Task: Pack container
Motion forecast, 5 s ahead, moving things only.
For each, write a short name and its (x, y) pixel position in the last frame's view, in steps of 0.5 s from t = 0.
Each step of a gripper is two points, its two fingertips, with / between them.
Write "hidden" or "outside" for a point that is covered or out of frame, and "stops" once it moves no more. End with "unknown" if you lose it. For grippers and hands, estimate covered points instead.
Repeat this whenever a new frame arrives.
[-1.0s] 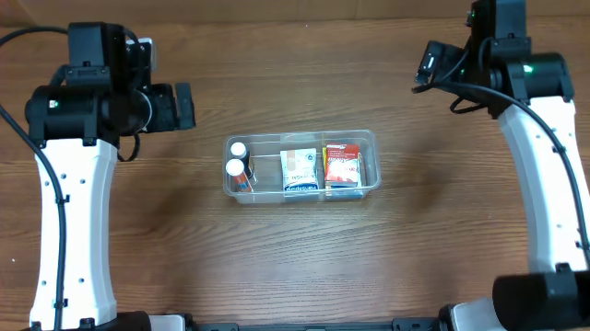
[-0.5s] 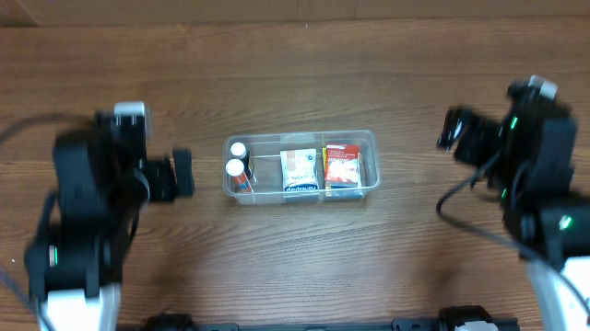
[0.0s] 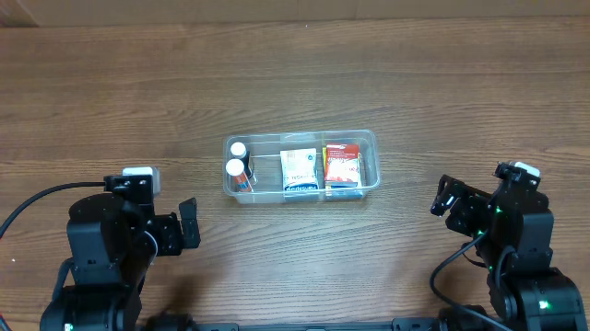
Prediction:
robot's left gripper: (138, 205)/(193, 203) (139, 206)/(194, 203) (139, 206)/(194, 203) (139, 206)/(194, 203) (139, 206)/(194, 203) (139, 206)/(194, 203) (139, 206)/(194, 203) (135, 230)/(190, 227) (139, 190)/(192, 188) (149, 198)/(197, 194) (149, 198)/(197, 193)
robot's right gripper: (444, 183)/(492, 200) (443, 183)/(491, 200) (443, 182)/(492, 192) (421, 185)/(467, 181) (409, 193)/(455, 185) stops

